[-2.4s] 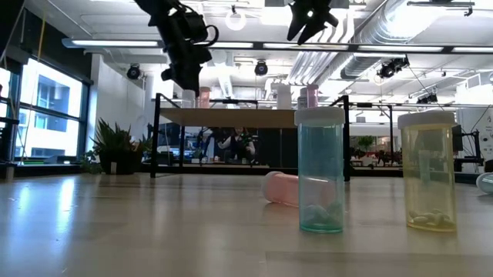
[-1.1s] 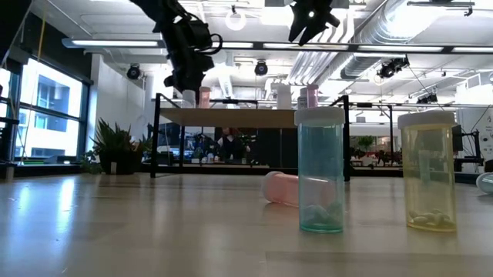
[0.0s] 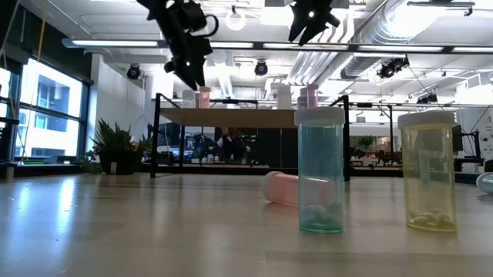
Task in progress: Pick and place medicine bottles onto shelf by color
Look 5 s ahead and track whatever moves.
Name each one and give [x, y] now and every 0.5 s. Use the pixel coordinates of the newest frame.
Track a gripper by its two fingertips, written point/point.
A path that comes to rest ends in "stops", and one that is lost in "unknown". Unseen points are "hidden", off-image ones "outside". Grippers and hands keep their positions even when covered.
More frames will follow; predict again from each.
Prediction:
small clear bottle: [424, 164] [424, 164] [424, 164] [424, 164] [424, 164] [424, 164] [424, 164] [424, 164] [424, 163] [424, 162] [400, 126]
robot's left gripper: [196, 89]/[202, 87] [195, 69]/[199, 62] [203, 67]/[205, 57] [208, 60]/[210, 47] [214, 49]/[216, 34] [214, 45]/[215, 29] [215, 44]/[214, 29] [215, 47]/[215, 34] [214, 52]/[215, 39] [213, 57]/[214, 45] [207, 66]/[210, 59]
robot's right gripper: [290, 42]/[299, 46] [301, 45]/[309, 49] [326, 43]/[333, 47] [371, 49]/[377, 55] [394, 76]/[406, 81] [401, 111]/[419, 114] [412, 131]/[435, 134] [410, 146]/[434, 149] [415, 159]/[438, 162] [416, 157]/[428, 159] [396, 120]/[406, 122]

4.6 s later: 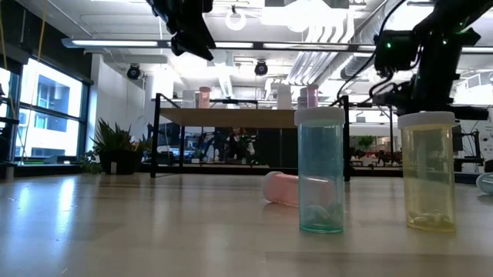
small clear bottle: [424, 162] [394, 117] [374, 92] [354, 68] [338, 70] [324, 88] [323, 98] stops
robot's left gripper: [211, 59]/[214, 49] [207, 67]/[209, 60] [208, 67]/[211, 62] [207, 67]/[211, 62] [206, 68]/[210, 63] [206, 68]/[210, 63] [206, 68]/[210, 63] [206, 68]/[210, 63] [206, 68]/[210, 63] [204, 70]/[208, 65] [192, 78]/[196, 71]
robot's right gripper: [410, 152]/[422, 153] [389, 109]/[399, 111] [375, 61]/[384, 64] [351, 49]/[359, 52] [330, 63]/[336, 66] [321, 81]/[327, 84] [319, 93]/[325, 96] [319, 97]/[326, 99] [314, 96]/[326, 100] [312, 88]/[323, 92] [316, 63]/[327, 69]

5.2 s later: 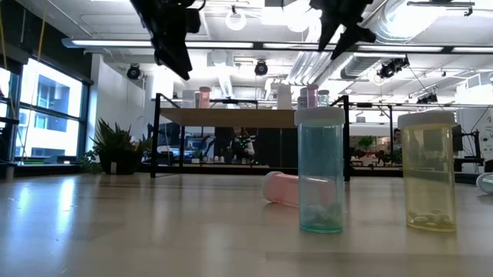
robot's left gripper: [187, 79]/[190, 71] [161, 74]/[158, 61] [111, 44]/[98, 16] outside outside outside outside outside outside outside [80, 28]/[59, 4]
robot's right gripper: [320, 54]/[331, 60] [330, 42]/[341, 49] [341, 46]/[351, 52] stops

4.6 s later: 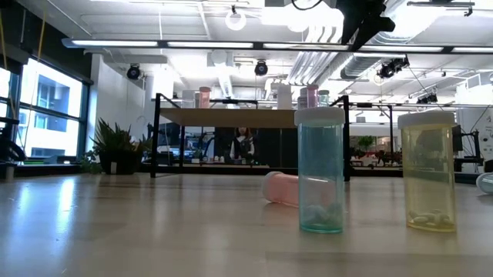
white bottle with blue label: hidden [103, 42] [145, 39] [187, 35] [208, 47] [214, 69] [220, 91] [224, 91] [222, 97] stops
robot's left gripper: outside [107, 30]/[93, 10] [170, 38]/[165, 30] [190, 30]/[189, 29] [210, 34]/[210, 35] [218, 63]/[216, 62] [217, 80]/[214, 80] [222, 80]/[219, 79] [219, 90]/[217, 90] stops

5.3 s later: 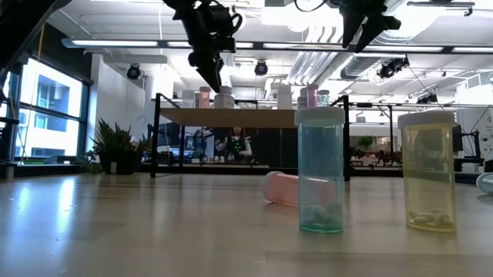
robot's left gripper: [220, 92]/[217, 92] [218, 85]/[216, 86] [222, 78]/[223, 79] [228, 78]/[231, 79] [227, 82]/[230, 82] [225, 88]/[228, 89] [218, 90]/[221, 91] [223, 90]/[223, 90] [223, 90]/[219, 91] [222, 90]/[219, 91] [226, 85]/[223, 86]

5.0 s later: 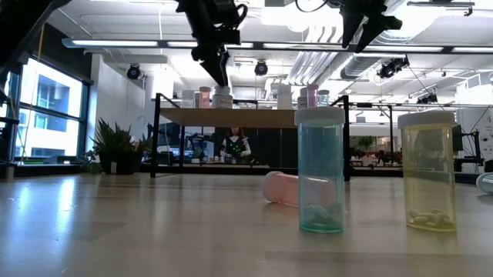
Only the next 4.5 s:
robot's left gripper: [226, 85]/[223, 86] [227, 71]/[228, 71] [227, 57]/[227, 46] [222, 60]/[219, 44] [213, 64]/[212, 48] [202, 65]/[203, 48] [189, 66]/[191, 49] [178, 57]/[180, 37] stops
robot's right gripper: [344, 49]/[356, 54] [342, 47]/[354, 52] [348, 43]/[359, 49] [361, 51]/[371, 57] [384, 66]/[395, 73] [409, 82]/[426, 89] [445, 121]/[465, 126] [465, 142]/[491, 147] [467, 156]/outside [469, 166]/outside

